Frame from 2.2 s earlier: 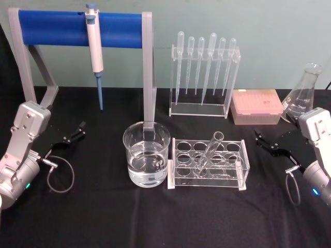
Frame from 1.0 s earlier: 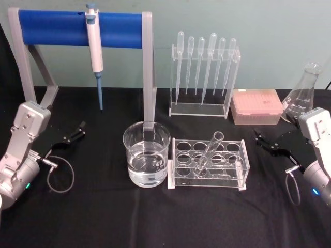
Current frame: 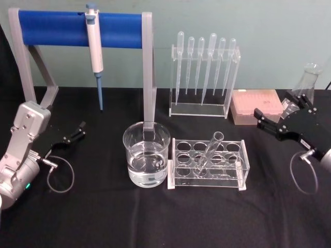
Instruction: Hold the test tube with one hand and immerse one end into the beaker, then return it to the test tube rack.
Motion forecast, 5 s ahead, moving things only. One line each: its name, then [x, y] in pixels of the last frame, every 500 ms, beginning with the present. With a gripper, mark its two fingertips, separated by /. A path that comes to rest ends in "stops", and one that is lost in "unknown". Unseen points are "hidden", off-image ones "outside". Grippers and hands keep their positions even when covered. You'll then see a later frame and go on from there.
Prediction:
glass test tube: [208, 154] [208, 154] [208, 154] [208, 154] [208, 154] [208, 154] [208, 154] [208, 154] [209, 152] [212, 143] [215, 129]
robot's right gripper: [256, 115]/[286, 96] [239, 148]/[260, 121] [227, 172]/[241, 141] [218, 160]/[230, 131] [206, 164]/[217, 134] [204, 162]/[215, 133] [205, 160]/[214, 135] [208, 153]/[212, 141] [209, 151]/[212, 143] [214, 139]/[217, 131] [217, 118]/[219, 110]

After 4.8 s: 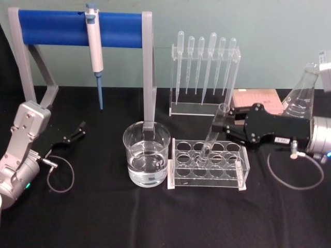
glass test tube: [213, 134] [219, 120] [222, 106] [221, 102] stops
robot's right gripper: [214, 128]/[216, 120] [221, 106]/[223, 98] [223, 97]/[224, 88] [221, 92]/[223, 84] stops

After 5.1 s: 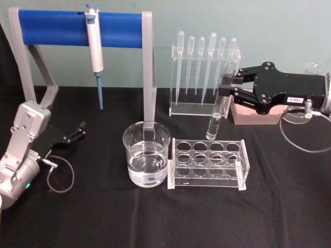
glass test tube: [220, 101] [220, 101] [220, 101] [220, 101] [220, 101] [220, 101] [220, 101] [194, 95] [169, 89] [160, 106] [150, 122]
robot's right gripper: [221, 92]/[223, 83] [221, 92]/[223, 83] [221, 92]/[223, 83] [221, 92]/[223, 83] [221, 92]/[223, 83] [221, 92]/[223, 83] [220, 90]/[222, 82] [197, 78]/[198, 70] [167, 80]/[168, 71] [152, 96]/[153, 88] [146, 115]/[147, 107]

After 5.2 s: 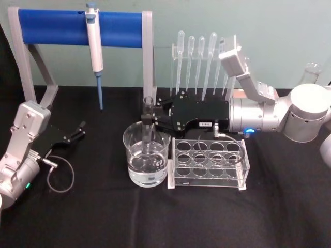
glass test tube: [147, 129] [147, 135] [148, 140] [150, 141] stops
robot's right gripper: [145, 121]/[146, 113] [145, 127]/[147, 119] [145, 134]/[147, 126] [147, 135]/[150, 127] stops

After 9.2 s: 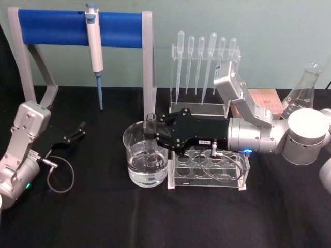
glass test tube: [151, 142] [151, 142] [151, 142] [152, 138] [154, 118] [157, 99] [184, 95] [208, 112] [213, 122] [211, 128] [208, 135]
robot's right gripper: [148, 135]/[150, 127] [148, 135]/[150, 127] [148, 135]/[150, 127] [148, 135]/[150, 127] [151, 116]/[153, 108] [153, 91]/[155, 82] [184, 81]/[187, 72] [213, 104]/[216, 95] [213, 117]/[216, 109] [211, 119]/[214, 111] [208, 128]/[211, 120]

